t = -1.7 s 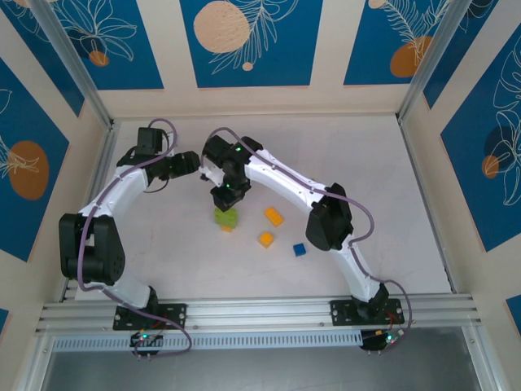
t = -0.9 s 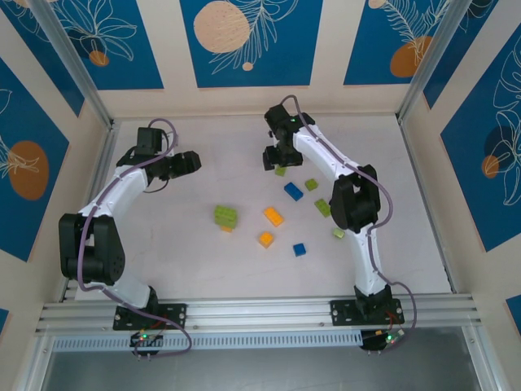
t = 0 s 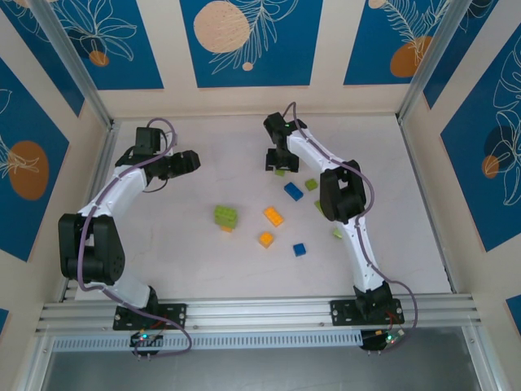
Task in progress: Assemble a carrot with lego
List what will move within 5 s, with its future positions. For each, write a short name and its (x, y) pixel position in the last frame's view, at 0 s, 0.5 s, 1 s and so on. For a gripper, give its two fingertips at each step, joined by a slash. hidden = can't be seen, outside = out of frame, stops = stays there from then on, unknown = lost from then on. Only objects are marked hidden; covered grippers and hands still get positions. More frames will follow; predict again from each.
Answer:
small green lego brick: (280, 170) (281, 171) (283, 170) (292, 163) (296, 174) (296, 173) hidden hidden hidden hidden hidden
robot's left gripper: (179, 169)/(197, 163) (179, 168)/(196, 162) (192, 173)/(207, 170) (210, 180)/(218, 196) (236, 207)/(239, 229) (226, 201)/(234, 222) (228, 201)/(235, 218) (231, 208)/(236, 221) (229, 209)/(234, 220) (233, 214)/(237, 223) (237, 217)/(240, 226)
robot's right gripper: (273, 169)/(289, 170) (274, 169)/(286, 170) (278, 170)/(287, 171) (287, 163)/(297, 163) (292, 174)/(301, 174) (293, 174)/(302, 173) (292, 173)/(301, 173) (290, 174)/(299, 173) (287, 175)/(296, 175) (286, 175)/(295, 174) (282, 175)/(291, 174)

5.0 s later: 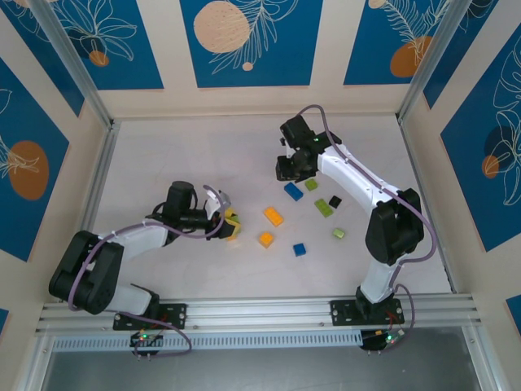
green and orange lego stack: (230, 226) (234, 235) (239, 245) (243, 253) (243, 253) (244, 253) (244, 253) (245, 254) (245, 256) stops
robot's left gripper: (237, 217)/(240, 226) (241, 222)/(243, 230) (249, 233)/(250, 242) (252, 244)/(253, 254) (254, 244)/(256, 258) (248, 233)/(252, 262) (237, 225)/(249, 251) (246, 239)/(254, 264) (246, 248)/(250, 268) (245, 251)/(248, 267) (245, 252)/(247, 263)
robot's right gripper: (282, 175)/(291, 174) (281, 175)/(290, 174) (281, 175)/(290, 174) (280, 176)/(289, 175) (280, 176)/(289, 175) (281, 177)/(290, 176) (282, 177)/(291, 176) (280, 185)/(289, 183) (279, 188)/(289, 186) (276, 195)/(285, 192) (269, 208)/(278, 205)

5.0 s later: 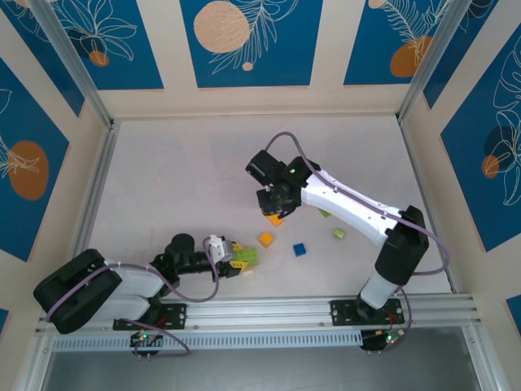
robot's left gripper: (245, 252)/(247, 263) (247, 251)/(249, 260) (247, 250)/(249, 260) (248, 250)/(250, 259) (248, 250)/(250, 259) (248, 249)/(250, 259) (248, 249)/(250, 259) (248, 248)/(251, 259) (246, 240)/(253, 269) stops
robot's right gripper: (270, 207)/(278, 205) (261, 235)/(269, 233) (258, 245)/(267, 244) (256, 248)/(264, 247) (256, 248)/(264, 247) (257, 247)/(266, 246) (256, 248)/(265, 246) (247, 241)/(269, 236) (271, 256)/(290, 253) (270, 257)/(288, 255) (275, 252)/(291, 250)

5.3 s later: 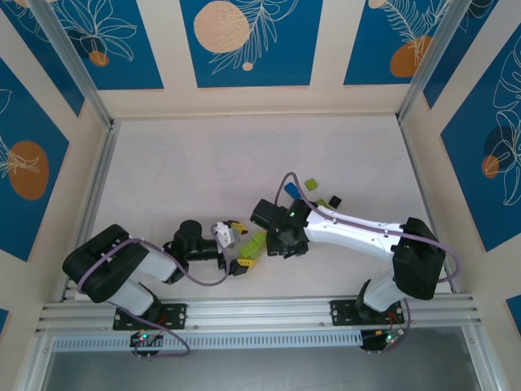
small green lego brick: (260, 238) (256, 239) (250, 235) (245, 237) (243, 241) (241, 243) stops
robot's left gripper: (247, 232)/(254, 259) (253, 236)/(254, 266) (254, 237)/(255, 266) (253, 237)/(255, 264) (251, 234)/(255, 261) (251, 232)/(255, 258) (252, 238)/(253, 254) (252, 241)/(253, 254) stops
robot's right gripper: (276, 249)/(293, 247) (274, 242)/(290, 240) (265, 234)/(281, 232) (255, 227)/(270, 224) (246, 229)/(261, 225) (274, 215)/(293, 212) (317, 229)/(336, 231) (332, 230)/(351, 235) (335, 234)/(353, 239) (332, 232)/(346, 236) (328, 225)/(336, 228)

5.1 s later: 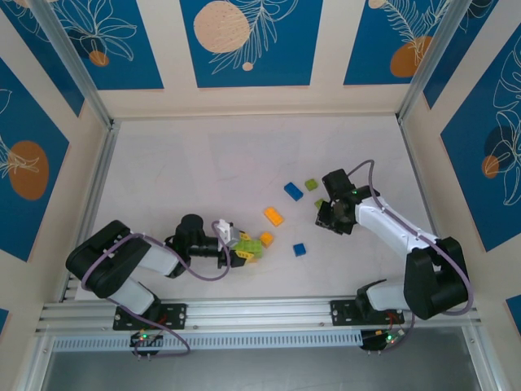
small green lego brick: (311, 184) (311, 184) (311, 184) (311, 184) (311, 184) (311, 184) (312, 184) (312, 184) (313, 187) (314, 190) (295, 209)
robot's right gripper: (323, 223)/(331, 226) (307, 229)/(314, 232) (309, 212)/(322, 218) (303, 183)/(319, 184) (303, 179)/(318, 177) (308, 184)/(321, 181) (305, 184)/(319, 181) (306, 187)/(318, 184) (306, 186)/(318, 184) (309, 188)/(317, 187) (288, 209)/(296, 208)

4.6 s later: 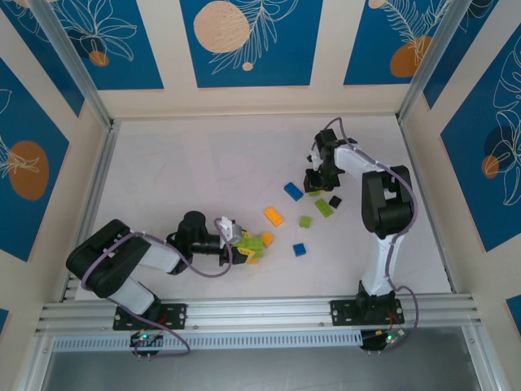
small green lego brick: (314, 191) (290, 213) (270, 232) (263, 237) (264, 241) stops
robot's right gripper: (309, 191)/(317, 190) (283, 216)/(291, 216) (263, 229)/(272, 230) (257, 236)/(266, 237) (259, 239)/(268, 240) (259, 240)/(268, 241) (259, 240)/(268, 240) (256, 241)/(270, 240) (252, 242)/(267, 241) (251, 243)/(272, 240) (252, 242)/(274, 239)

